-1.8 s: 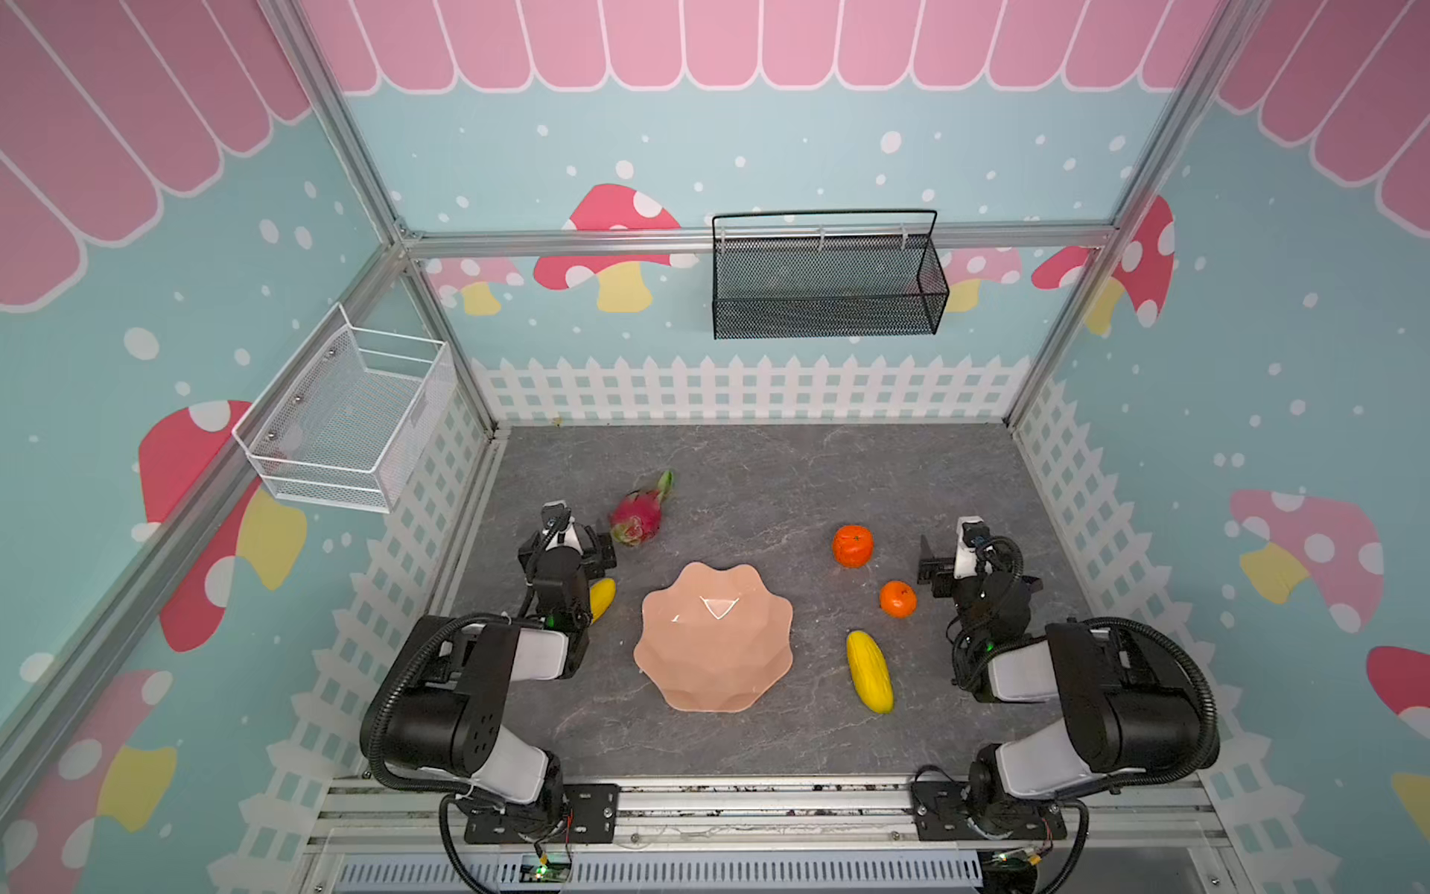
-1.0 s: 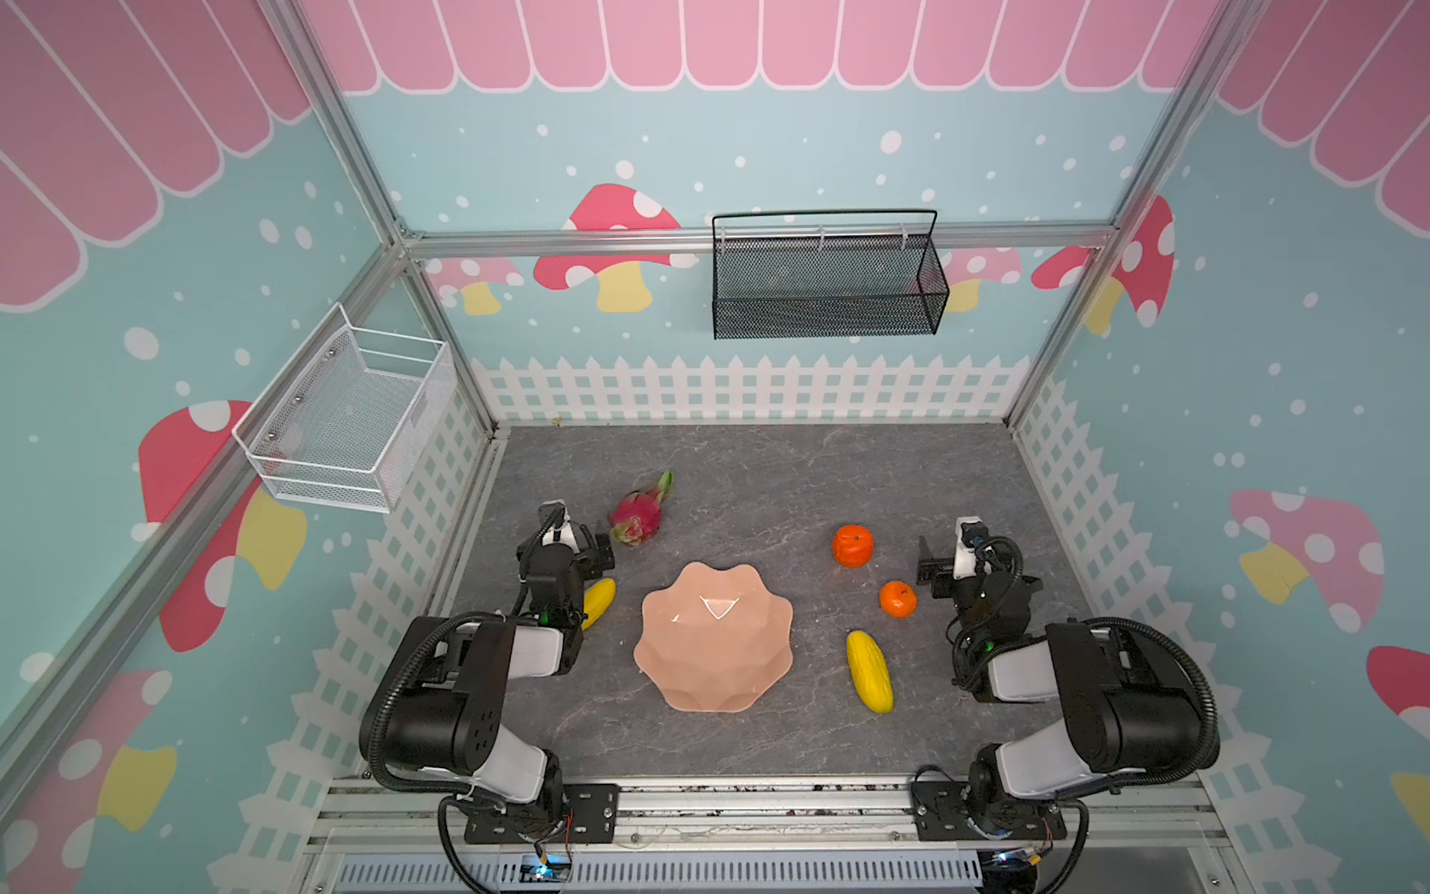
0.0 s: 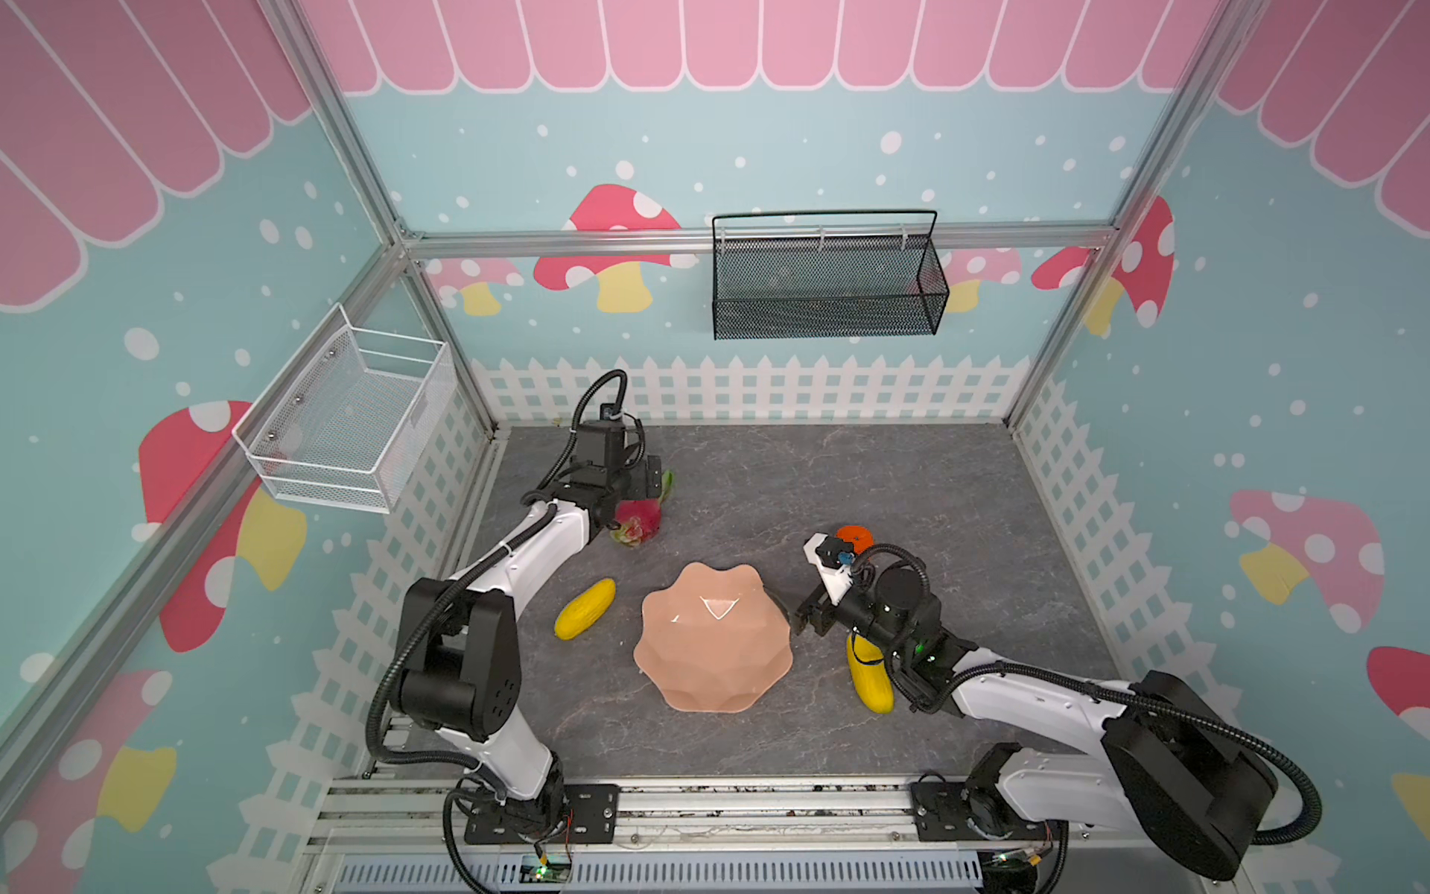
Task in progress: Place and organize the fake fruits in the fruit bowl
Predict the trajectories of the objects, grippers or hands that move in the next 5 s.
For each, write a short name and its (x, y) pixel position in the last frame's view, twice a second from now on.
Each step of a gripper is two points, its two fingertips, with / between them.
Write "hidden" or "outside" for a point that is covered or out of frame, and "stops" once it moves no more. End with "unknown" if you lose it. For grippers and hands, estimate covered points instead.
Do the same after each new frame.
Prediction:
pink dragon fruit: (639, 514) (639, 514) (639, 509) (682, 591) (702, 624) (713, 639) stops
left gripper: (610, 485)/(661, 485) (612, 511)/(665, 517) (614, 511)/(664, 518) (656, 606)/(696, 616) (675, 638)/(714, 651) (687, 647)/(727, 662) (687, 649)/(736, 668) (691, 619)/(742, 635) (698, 600)/(751, 614) (696, 602)/(750, 615) (673, 620)/(721, 635)
right gripper: (793, 628)/(829, 590) (793, 628)/(829, 590) (795, 626)/(831, 588) (778, 624)/(810, 568) (780, 639)/(812, 580) (790, 659)/(821, 601) (791, 662)/(822, 603) (826, 596)/(871, 571) (835, 549)/(883, 542) (835, 550)/(876, 542) (817, 568)/(850, 551)

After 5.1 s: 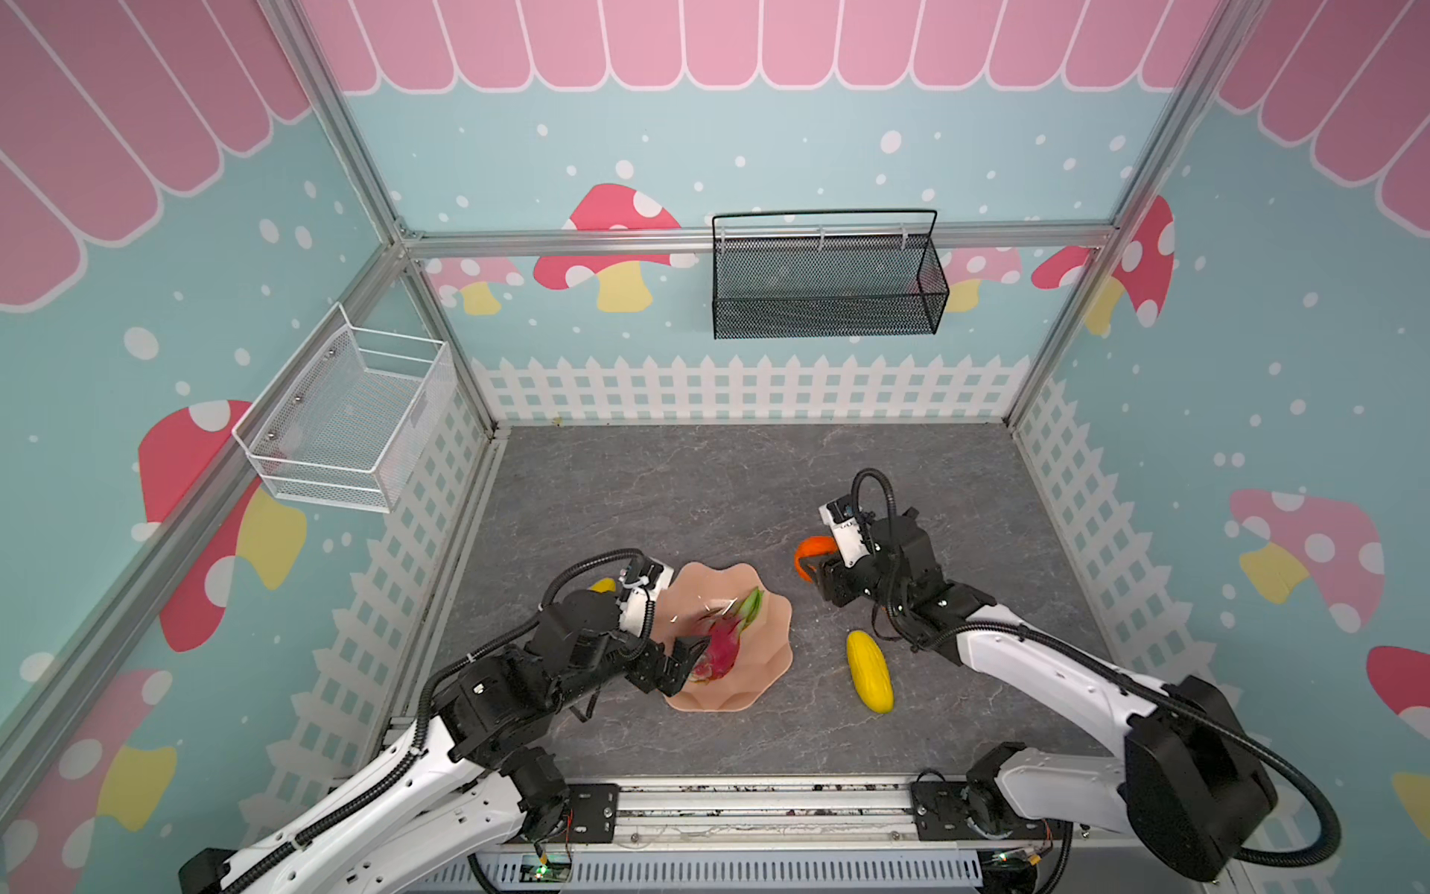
large orange: (818, 559) (784, 615) (764, 641) stops
long yellow fruit: (869, 670) (869, 670) (869, 670) (869, 670) (869, 670) (866, 666) (855, 647) (794, 585) (725, 549) (713, 569) (708, 589)
left gripper: (664, 628)/(708, 644) (662, 632)/(705, 647) (661, 633)/(706, 648) (662, 633)/(706, 648) (664, 633)/(709, 649) (666, 635)/(711, 653) (666, 635)/(711, 653) (648, 625)/(694, 638) (619, 608)/(669, 614) (611, 602)/(662, 606) (610, 601)/(661, 606)
right gripper: (809, 574)/(840, 554) (775, 629)/(805, 604) (755, 652)/(784, 625) (755, 640)/(784, 611) (793, 628)/(827, 601) (852, 629)/(896, 626) (840, 634)/(880, 627) (784, 591)/(816, 575) (725, 565)/(741, 538) (718, 586)/(722, 555) (716, 600)/(716, 567)

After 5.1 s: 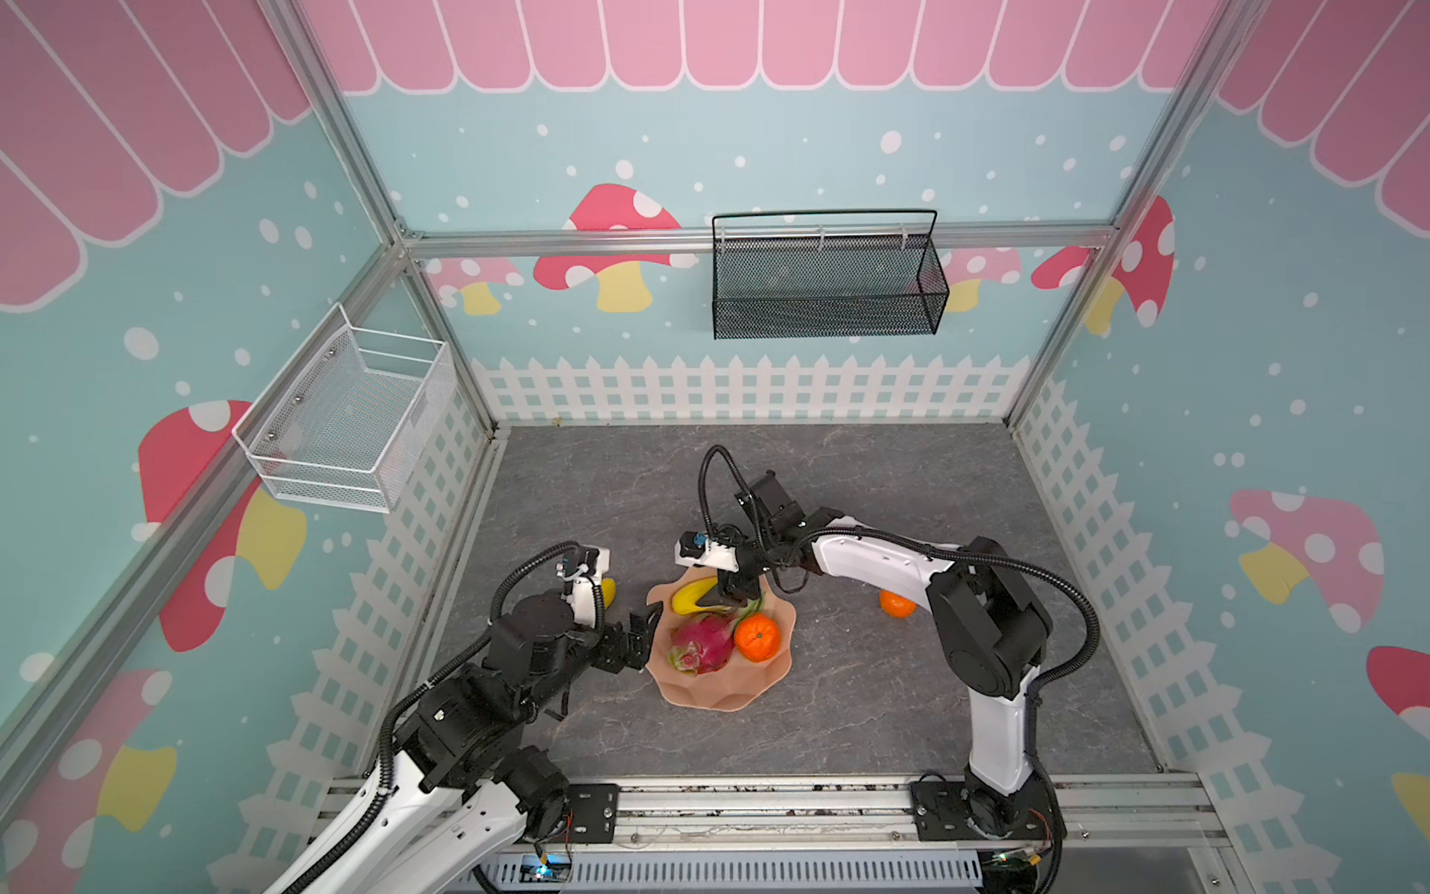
long yellow fruit: (585, 608) hidden (585, 608) (585, 608) (598, 611) (622, 611) (651, 631) stops
left gripper: (610, 601)/(661, 606) (590, 595)/(643, 603) (559, 583)/(617, 588) (561, 601)/(619, 603) (576, 609)/(621, 610) (600, 610)/(644, 613) (631, 629)/(674, 634) (636, 634)/(679, 639) (632, 631)/(684, 637) (647, 634)/(699, 645) (675, 643)/(720, 663)
right gripper: (715, 603)/(715, 570) (724, 583)/(719, 545) (708, 688)/(731, 633) (717, 684)/(742, 630) (725, 683)/(750, 629) (748, 678)/(774, 627) (753, 682)/(780, 633) (753, 682)/(780, 633) (781, 670)/(813, 631) (833, 638)/(874, 617) (877, 601)/(922, 596)

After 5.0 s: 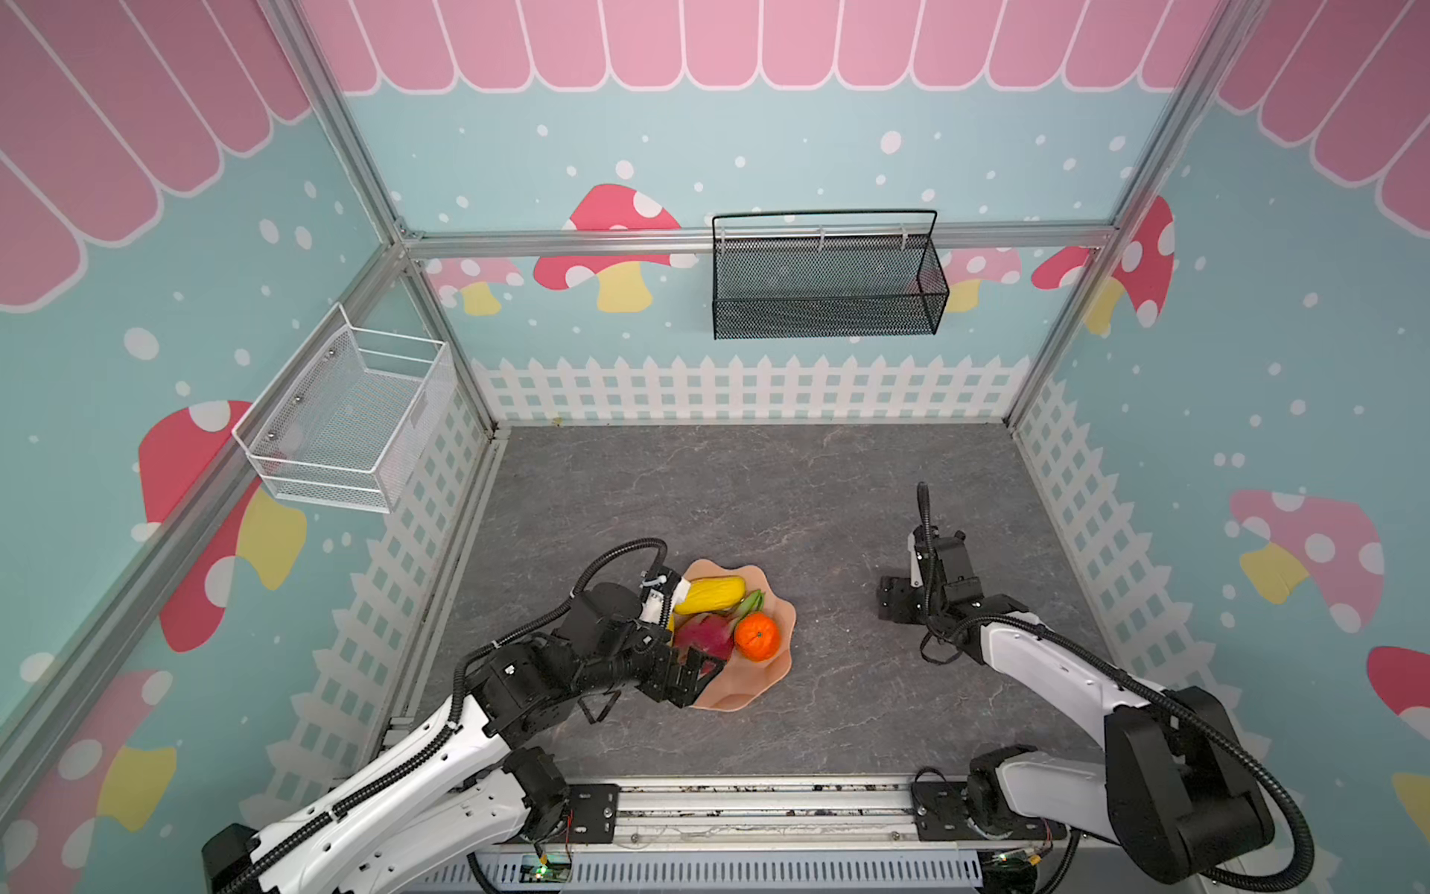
small orange: hidden hidden (816, 615) (763, 660) (734, 667) stops
left gripper: (677, 644)/(722, 664) (668, 635)/(712, 652) (656, 625)/(701, 637) (647, 619)/(694, 630) (645, 618)/(692, 629) (643, 616)/(689, 627) (639, 615)/(686, 624) (570, 591)/(627, 600) (528, 568)/(589, 567) (523, 545)/(590, 534) (526, 534)/(594, 525)
right gripper: (880, 599)/(925, 595) (854, 611)/(892, 601) (814, 628)/(848, 607) (756, 674)/(785, 646) (725, 683)/(754, 655) (723, 687)/(751, 657) (722, 684)/(751, 648) (880, 583)/(932, 577) (956, 579)/(1016, 586) (954, 564)/(1018, 573) (929, 547)/(995, 550)

